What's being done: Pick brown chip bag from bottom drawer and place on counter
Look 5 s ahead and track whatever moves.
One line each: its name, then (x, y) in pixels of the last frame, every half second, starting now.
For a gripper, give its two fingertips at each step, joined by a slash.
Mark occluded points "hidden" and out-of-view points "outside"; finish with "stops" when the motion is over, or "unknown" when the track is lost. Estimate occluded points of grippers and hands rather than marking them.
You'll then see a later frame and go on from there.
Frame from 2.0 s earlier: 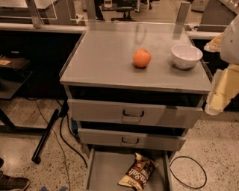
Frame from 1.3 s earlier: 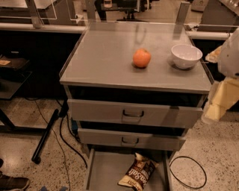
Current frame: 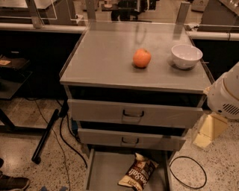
robot gripper: (197, 147)/(204, 91) (192, 163)/(196, 111) (191, 170)/(191, 118) (190, 173)/(188, 122) (189, 173)/(185, 125) (187, 176)/(181, 129) (183, 185)/(177, 137) (178, 189)/(175, 144) (175, 190)/(173, 151) (171, 190)/(172, 158) (163, 190)/(167, 164)

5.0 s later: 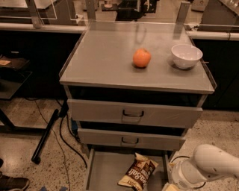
robot gripper: (163, 190)/(167, 164) (155, 190)/(165, 169) (151, 190)/(164, 171) (144, 190)/(157, 172) (135, 190)/(149, 174) (135, 190)/(148, 175) (134, 190)/(146, 178) (132, 188)/(143, 179) (131, 187)/(140, 181) (128, 186)/(137, 182) (126, 183)/(134, 181)

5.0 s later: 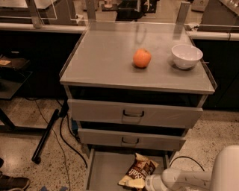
brown chip bag: (139, 172) (139, 172) (138, 172) (136, 172) (133, 171) stops
robot gripper: (126, 183)/(134, 181) (122, 178)/(131, 178) (119, 174)/(129, 176) (123, 174)/(130, 176) (127, 174)/(131, 176) (130, 174)/(131, 175) (132, 174)/(132, 175) (132, 174)/(132, 175) (132, 174)/(132, 175) (130, 174)/(132, 175) (123, 172)/(130, 175)

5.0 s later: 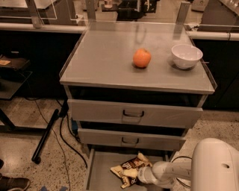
brown chip bag: (132, 170) (132, 170) (131, 170) (131, 170) (131, 171) (132, 171) (134, 170) (137, 171) (141, 172) (143, 174) (145, 176)
robot gripper: (123, 172)/(130, 175) (122, 171)/(130, 174) (121, 169)/(129, 173) (122, 167)/(128, 172) (124, 168)/(128, 171) (125, 169)/(128, 171) (127, 170)/(129, 171) (131, 171)/(132, 172) (134, 171)/(136, 172) (136, 173)/(138, 174) (138, 177)/(140, 178)

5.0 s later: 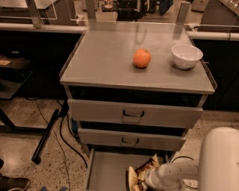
brown chip bag: (145, 176) (145, 176) (145, 175) (146, 174) (147, 172) (148, 170) (148, 170) (148, 164) (146, 160) (141, 155) (129, 151)
robot gripper: (138, 177)/(140, 178) (138, 176)/(140, 178) (138, 176)/(140, 177) (138, 175)/(140, 177) (139, 175)/(141, 176) (140, 174)/(142, 176) (140, 174)/(142, 175) (140, 168)/(142, 169) (137, 165)/(140, 166) (132, 161)/(134, 163) (120, 159)/(123, 160)

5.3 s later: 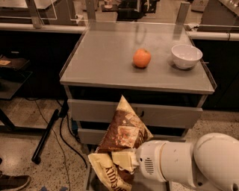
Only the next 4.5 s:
brown chip bag: (121, 148) (109, 135) (97, 122) (89, 108) (88, 93) (85, 75) (83, 69) (83, 64) (84, 57) (87, 50)
robot gripper: (112, 157)/(115, 158) (101, 143)/(104, 144) (89, 130)/(93, 130) (81, 115)/(85, 115) (82, 99)/(85, 99) (80, 80)/(83, 80) (78, 73)/(82, 73) (79, 67)/(83, 68) (80, 61)/(83, 61) (82, 52)/(86, 53)

